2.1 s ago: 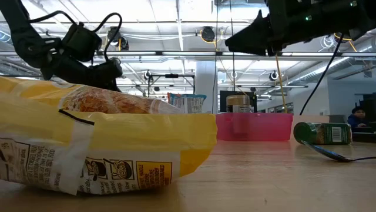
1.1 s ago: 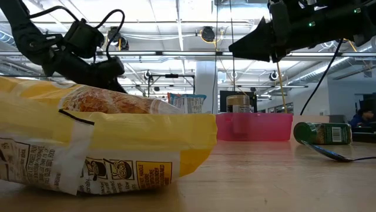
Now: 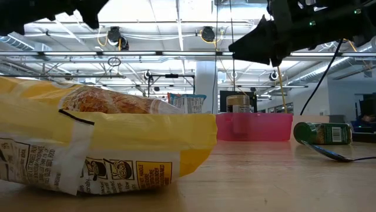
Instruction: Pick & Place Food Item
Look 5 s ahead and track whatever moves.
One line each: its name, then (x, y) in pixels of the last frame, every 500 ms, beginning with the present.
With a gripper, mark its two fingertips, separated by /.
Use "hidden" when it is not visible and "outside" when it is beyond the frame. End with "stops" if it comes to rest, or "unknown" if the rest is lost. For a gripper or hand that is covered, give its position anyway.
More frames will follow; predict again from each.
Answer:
robot's left gripper: outside (132, 37)/(117, 17) (146, 52)/(135, 35) (146, 53)/(136, 36) (146, 53)/(136, 36) (146, 53)/(135, 36) (146, 53)/(135, 36) (146, 53)/(135, 36) (146, 53)/(135, 36) (146, 53)/(135, 36) (140, 47)/(120, 27)
robot's right gripper: (229, 54)/(232, 60) (229, 49)/(229, 56) (227, 53)/(227, 58) (227, 53)/(227, 57) (225, 56)/(226, 60) (225, 57)/(226, 60) (225, 56)/(226, 59) (227, 59)/(226, 62) (234, 49)/(226, 56) stops

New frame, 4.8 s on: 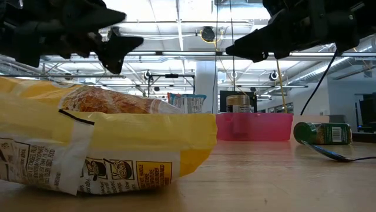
silver spoon: hidden hidden hidden hidden hidden hidden hidden hidden hidden (368, 153) (345, 142)
robot's left gripper: (144, 40)/(126, 18) (151, 70)/(134, 57) (158, 52)/(139, 36) (163, 55)/(147, 43) (164, 56)/(148, 44) (164, 56)/(148, 44) (164, 56)/(148, 44) (164, 56)/(148, 44) stops
robot's right gripper: (233, 50)/(226, 56) (241, 38)/(231, 45) (289, 57)/(271, 70) (375, 87)/(347, 109) outside/(375, 148) outside outside outside outside (348, 159)/(348, 159) (303, 134)/(303, 134)

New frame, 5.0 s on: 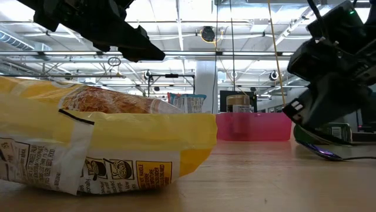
silver spoon: (345, 142) (336, 137) (342, 152) (342, 152) (342, 153) (342, 153) (342, 153) (344, 153) (329, 128) (251, 50) (223, 50)
robot's left gripper: (165, 57)/(150, 47) (165, 57)/(150, 47) (165, 57)/(150, 47) (165, 57)/(150, 47) (165, 57)/(150, 47) (166, 58)/(152, 48) (167, 59)/(153, 49) (167, 59)/(153, 49) (167, 60)/(154, 50) (179, 44)/(175, 38) (190, 25)/(194, 19)
robot's right gripper: (303, 134)/(303, 134) (292, 126)/(292, 126) (306, 146)/(306, 146) (303, 138)/(299, 142) (306, 139)/(296, 149) (313, 140)/(304, 150) (318, 146)/(310, 156) (321, 158)/(314, 163) (274, 125)/(274, 125) (230, 22)/(230, 22) (203, 22)/(203, 22)

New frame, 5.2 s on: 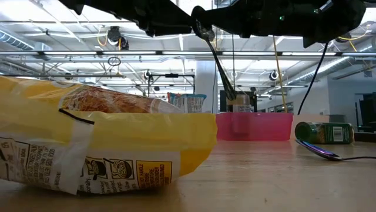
silver spoon: (212, 50) (212, 49) (211, 48) (210, 47) (205, 49) (183, 48) (144, 49) (124, 59) (121, 80) hidden hidden
robot's left gripper: (193, 30)/(196, 23) (188, 44)/(187, 40) (194, 26)/(195, 17) (198, 30)/(201, 23) (200, 28)/(200, 27) (187, 29)/(188, 29) (141, 28)/(141, 28) (126, 40)/(126, 40) (123, 63)/(123, 63) (128, 85)/(128, 85) (131, 102)/(131, 103)
robot's right gripper: (197, 22)/(197, 22) (198, 12)/(198, 12) (197, 14)/(197, 14) (197, 16)/(197, 16) (197, 17)/(197, 17) (198, 12)/(197, 14) (198, 12)/(197, 15) (198, 12)/(197, 15) (198, 15)/(197, 17) (198, 21)/(197, 23) (198, 27)/(197, 30)

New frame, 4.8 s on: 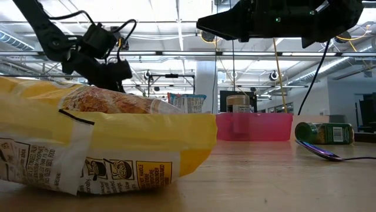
robot's left gripper: (130, 99)/(130, 99) (132, 103)/(132, 104) (133, 104)/(134, 110) (134, 87)/(137, 94) (145, 10)/(147, 3) outside (175, 15)/(171, 4) (188, 36)/(188, 27) (177, 54)/(174, 42) (155, 41)/(143, 24) (147, 33)/(130, 14)
robot's right gripper: (198, 27)/(197, 30) (198, 30)/(197, 33) (198, 32)/(197, 35) (198, 32)/(197, 35) (198, 31)/(197, 35) (198, 31)/(197, 35) (198, 33)/(197, 36) (200, 44)/(198, 49) (212, 69)/(210, 81) outside/(228, 21) outside

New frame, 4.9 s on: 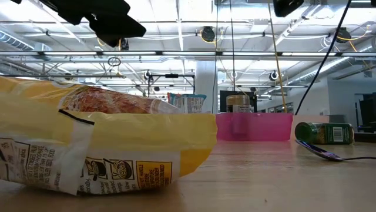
green spice jar: (324, 133) (324, 133) (324, 133) (324, 133) (324, 133) (324, 133) (324, 133) (314, 129) (273, 93) (229, 44) (207, 22)
robot's left gripper: (146, 33)/(130, 13) (160, 41)/(151, 32) (179, 42)/(180, 39) (186, 45)/(188, 42) (186, 41)/(187, 38) (184, 43)/(186, 39) (185, 42)/(186, 38) (185, 42)/(186, 38) (185, 42)/(186, 38) (186, 39)/(187, 35) (189, 26)/(190, 19)
robot's right gripper: outside (281, 9)/(271, 23) (287, 86)/(281, 90) (296, 91)/(290, 94) (311, 117)/(300, 118) (330, 120)/(314, 121) (334, 139)/(312, 134) (329, 145)/(315, 141) (281, 115)/(269, 112) (223, 44)/(219, 44) (200, 17)/(200, 19)

